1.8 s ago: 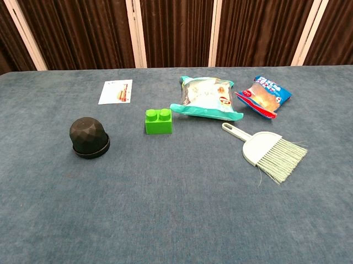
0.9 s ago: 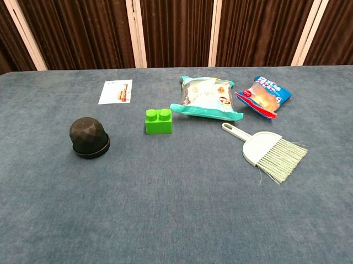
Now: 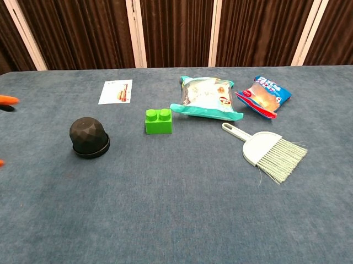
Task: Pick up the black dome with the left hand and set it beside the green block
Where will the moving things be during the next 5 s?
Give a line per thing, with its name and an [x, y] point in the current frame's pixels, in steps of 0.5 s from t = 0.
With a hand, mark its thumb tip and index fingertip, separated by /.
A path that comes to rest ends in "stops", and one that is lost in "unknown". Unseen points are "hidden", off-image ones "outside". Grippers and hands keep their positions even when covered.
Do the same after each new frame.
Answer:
black faceted dome: [89, 135] [89, 135] [89, 135] [89, 135] [90, 136] [90, 137] [90, 129] [100, 90] [94, 69] [72, 87] hidden
black round tray: [92, 145] [92, 145] [92, 145] [92, 145] [92, 146] [92, 146] [94, 138] [105, 102] [100, 82] [78, 99] hidden
left robot hand: [3, 163]/[18, 101] [52, 164]/[58, 110] [78, 164]/[79, 113] [92, 163]/[92, 114] [97, 163]/[95, 113] [97, 161]/[95, 113] [99, 151]/[97, 107] [110, 116]/[110, 70] [105, 96]/[107, 50] [82, 111]/[85, 70] outside

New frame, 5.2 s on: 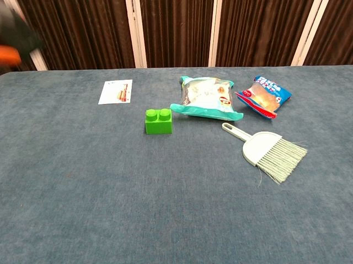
black faceted dome: [12, 34] [50, 4] [17, 23] [41, 89] [64, 116] [80, 127] [87, 131] [86, 130] [88, 123] [114, 108] [133, 137]
black round tray: [20, 46] [60, 11] [25, 35] [47, 101] [68, 126] [84, 137] [90, 141] stops
left robot hand: [19, 57]/[24, 19] [62, 23]/[69, 0] [24, 47]/[29, 1] [53, 113]/[55, 73] [72, 136]/[74, 99] [87, 141]/[91, 107] [91, 139]/[95, 106] [88, 136]/[90, 103] [90, 129]/[92, 98] [116, 113]/[116, 82] [136, 143]/[138, 113]

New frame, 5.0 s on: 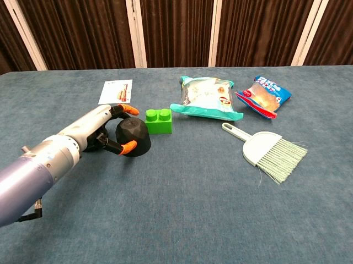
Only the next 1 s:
left robot hand: [136, 143]/[138, 113] [138, 146]/[141, 102] outside

